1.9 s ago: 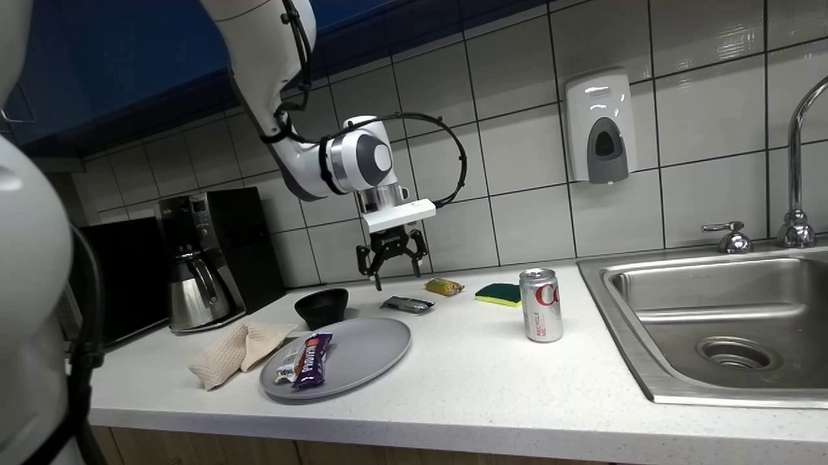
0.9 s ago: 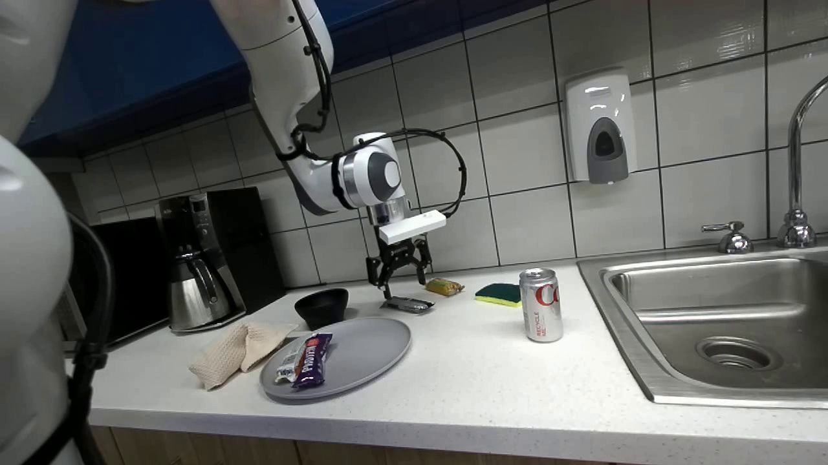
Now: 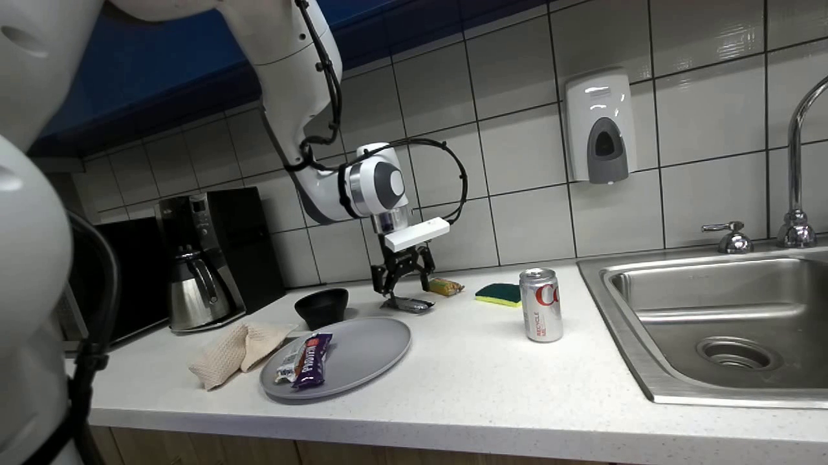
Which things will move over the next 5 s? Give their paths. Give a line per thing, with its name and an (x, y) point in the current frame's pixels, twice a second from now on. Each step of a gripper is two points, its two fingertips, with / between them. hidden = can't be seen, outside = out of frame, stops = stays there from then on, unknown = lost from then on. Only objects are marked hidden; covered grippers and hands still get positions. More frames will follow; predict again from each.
black and silver snack bar: (408, 305) (408, 304) (408, 303) (406, 299) (401, 293) (394, 293) (371, 299) (346, 312) (332, 327) (332, 337) (336, 346)
gripper: (424, 291)/(395, 306) (421, 297)/(402, 308) (417, 301)/(407, 306) (413, 295)/(404, 301) (409, 291)/(399, 297) (403, 290)/(392, 295) (378, 297)/(365, 302) (356, 308)/(341, 313) (343, 325)/(328, 329) (343, 335)/(328, 340) (350, 317)/(315, 329)

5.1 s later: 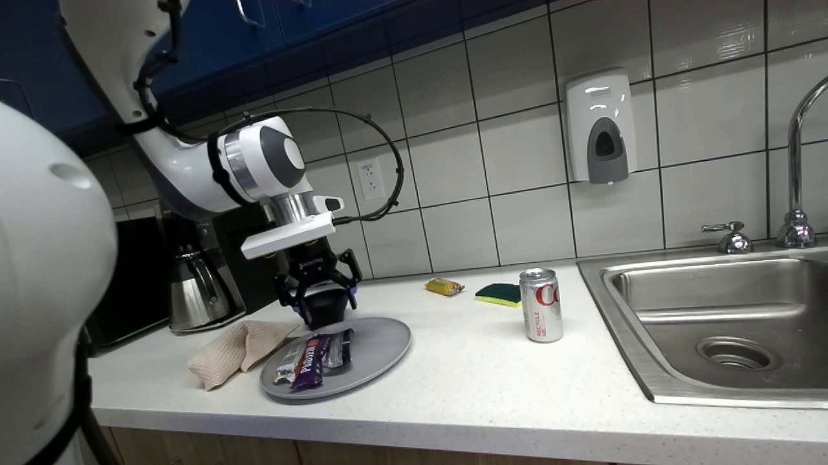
gripper: (352, 307)/(311, 322) (365, 287)/(321, 304) (405, 272)/(363, 289) (433, 268)/(395, 285) (451, 266)/(416, 281) (457, 268)/(425, 283) (459, 270)/(429, 284) (458, 272)/(429, 286) (458, 274)/(429, 287) (458, 277)/(430, 290) (452, 282)/(439, 288)

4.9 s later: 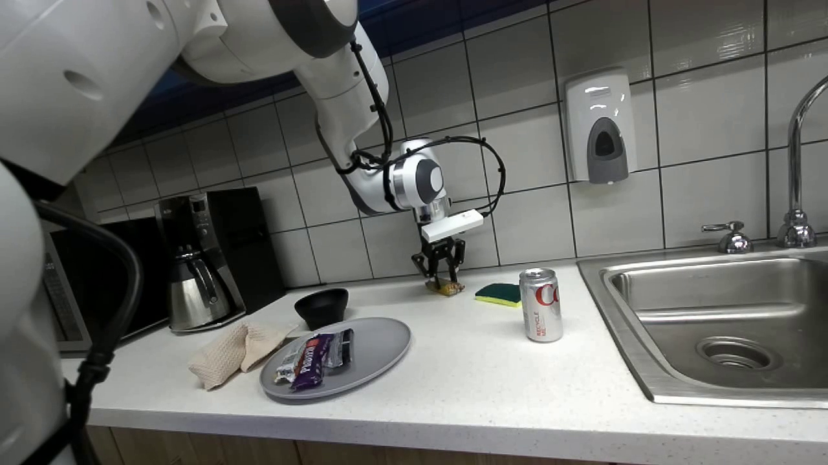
golden yellow snack bar: (444, 287) (445, 286) (442, 280) (437, 271) (426, 271) (409, 277) (387, 287) (369, 297) (364, 306) (366, 317) (370, 327)
gripper: (453, 281)/(438, 288) (452, 282)/(440, 288) (451, 273)/(439, 278) (443, 267)/(430, 272) (432, 266)/(419, 271) (418, 273)/(404, 278) (395, 281)/(379, 287) (376, 291)/(358, 297) (374, 297)/(355, 303) (376, 308)/(356, 314) (380, 318)/(360, 326)

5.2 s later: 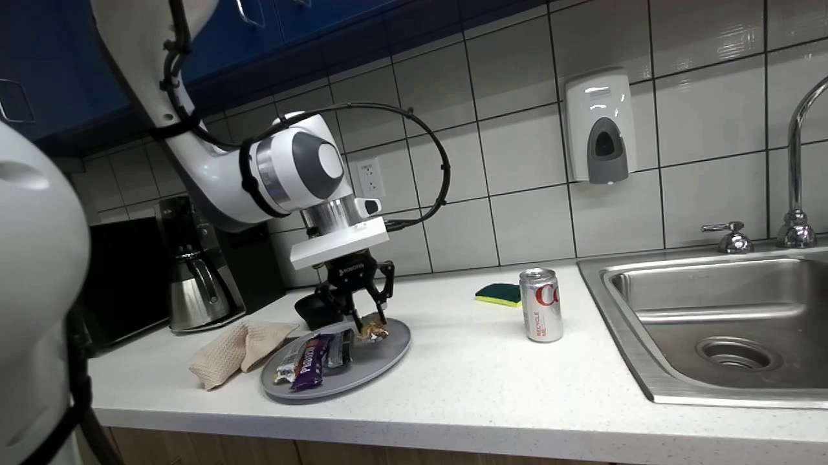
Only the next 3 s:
gripper: (382, 321)/(362, 329) (384, 326)/(363, 335) (391, 306)/(347, 324) (390, 283)/(345, 301) (381, 271)/(334, 285) (366, 268)/(318, 279) (365, 269)/(317, 279)

